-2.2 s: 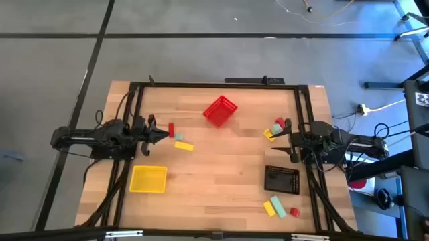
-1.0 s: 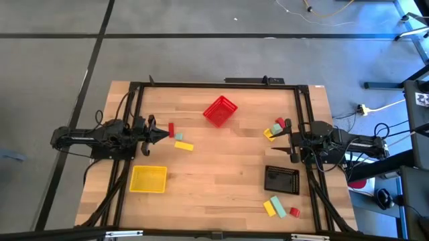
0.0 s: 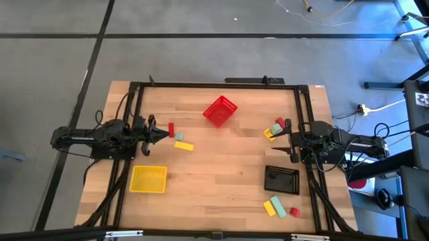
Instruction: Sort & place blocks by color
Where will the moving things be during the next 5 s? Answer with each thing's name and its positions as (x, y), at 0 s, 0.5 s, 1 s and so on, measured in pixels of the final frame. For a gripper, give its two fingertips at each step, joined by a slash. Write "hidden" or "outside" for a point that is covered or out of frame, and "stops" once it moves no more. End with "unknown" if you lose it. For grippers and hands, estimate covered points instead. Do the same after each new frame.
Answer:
robot's right gripper: (271, 148)/(270, 138) (271, 148)/(270, 138) (271, 148)/(270, 138) (270, 144)/(270, 133) (334, 130)/(334, 116) (277, 91)/(281, 91) (269, 98)/(272, 95) (270, 107)/(278, 106) (276, 126)/(284, 124) (275, 129)/(284, 127) (272, 128)/(281, 126)

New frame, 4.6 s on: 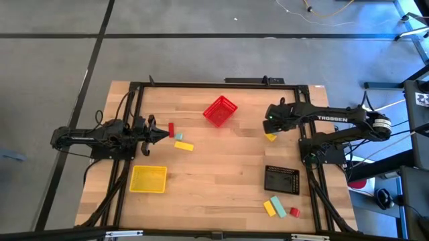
teal square block: (276, 129) (276, 129) (276, 129) (276, 129) hidden hidden hidden (256, 110) (256, 110) (256, 112) (256, 119)
robot's left gripper: (170, 134)/(170, 134) (170, 134)/(170, 134) (170, 134)/(170, 134) (170, 134)/(170, 134) (170, 134)/(170, 134) (170, 134)/(170, 134) (170, 134)/(170, 134) (170, 134)/(170, 134) (165, 124)/(165, 124) (178, 116)/(178, 116) (182, 113)/(182, 113)
robot's right gripper: (275, 128)/(283, 127) (272, 128)/(281, 126) (272, 127)/(281, 126) (272, 124)/(281, 124) (272, 126)/(281, 126) (273, 126)/(279, 126) (275, 119)/(280, 117) (260, 111)/(262, 107) (258, 111)/(259, 107) (258, 114)/(259, 110) (258, 116)/(258, 112)

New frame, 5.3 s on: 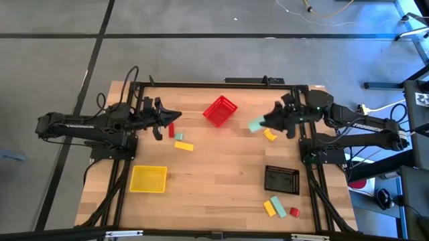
teal square block: (257, 124) (277, 167) hidden hidden hidden hidden (273, 175) stops
robot's left gripper: (182, 113)/(182, 113) (181, 111)/(181, 111) (181, 111)/(181, 111) (181, 111)/(181, 111) (181, 111)/(181, 111) (181, 111)/(181, 111) (181, 111)/(181, 111) (182, 112)/(182, 113) (181, 119)/(184, 126) (182, 131)/(181, 141) (182, 131)/(179, 140)
robot's right gripper: (260, 124)/(259, 121) (284, 177)/(285, 173) (274, 174)/(278, 170) (272, 174)/(276, 170) (271, 179)/(279, 172) (270, 172)/(276, 162) (256, 142)/(262, 133) (258, 139)/(259, 138) (258, 136)/(258, 136) (258, 136)/(258, 136) (258, 133)/(258, 133)

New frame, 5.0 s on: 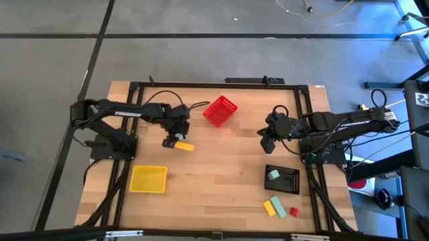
teal triangular block: (178, 137) (179, 136) (180, 135) (204, 117) (217, 111) (220, 111) (220, 110) (221, 109) (237, 114) (252, 118) (262, 121)
robot's left gripper: (182, 131)/(179, 140) (185, 132)/(183, 140) (184, 132)/(183, 136) (209, 106)/(210, 109) (220, 110)/(221, 111) (220, 107)/(221, 106) (220, 107)/(221, 107) (220, 106)/(221, 105) (218, 95)/(218, 94) (207, 84)/(206, 88) (194, 102)/(195, 108)
robot's right gripper: (258, 133)/(258, 133) (258, 132)/(258, 132) (258, 132)/(258, 132) (249, 129)/(249, 129) (229, 130)/(233, 115) (213, 120)/(221, 103) (213, 112)/(219, 99) (215, 110)/(218, 104) (216, 113)/(219, 107) (240, 113)/(244, 107) (259, 137)/(262, 132)

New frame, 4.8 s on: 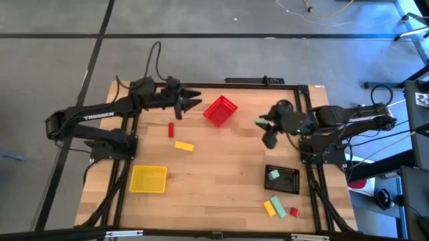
teal triangular block: (262, 121) hidden hidden hidden hidden (278, 184) (278, 184) (278, 184) (278, 184) (278, 184) hidden
long teal block: (278, 207) (278, 207) (278, 207) (278, 207) (278, 207) (278, 207) hidden hidden hidden (282, 210) (242, 182)
robot's left gripper: (201, 94)/(201, 101) (187, 105)/(187, 112) (184, 103)/(183, 110) (184, 102)/(183, 110) (184, 102)/(183, 110) (184, 103)/(183, 109) (184, 102)/(183, 108) (183, 100)/(182, 106) (182, 99)/(182, 106) (182, 99)/(182, 105) (186, 114)/(184, 121)
robot's right gripper: (257, 124)/(260, 118) (266, 167)/(268, 162) (277, 184)/(280, 179) (280, 186)/(283, 181) (282, 190)/(286, 181) (279, 208)/(287, 203) (276, 219)/(286, 213) (277, 216)/(286, 209) (280, 215)/(285, 211) (289, 220)/(293, 216) (245, 191)/(247, 186)

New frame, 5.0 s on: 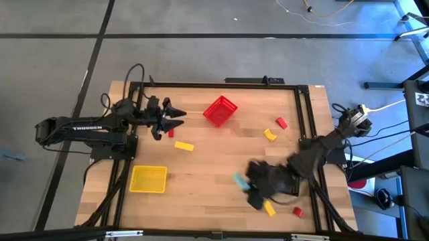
long teal block: (242, 182) (223, 143) (228, 127) (232, 124) (249, 151) hidden (286, 179) (285, 180) stops
robot's right gripper: (245, 191)/(247, 186) (226, 152)/(226, 147) (230, 129)/(230, 124) (230, 128)/(229, 124) (254, 162)/(254, 158) (291, 190)/(293, 185) (293, 189)/(295, 184) (291, 186)/(295, 181) (279, 183)/(284, 175) (247, 137)/(250, 128) (243, 117)/(245, 108)

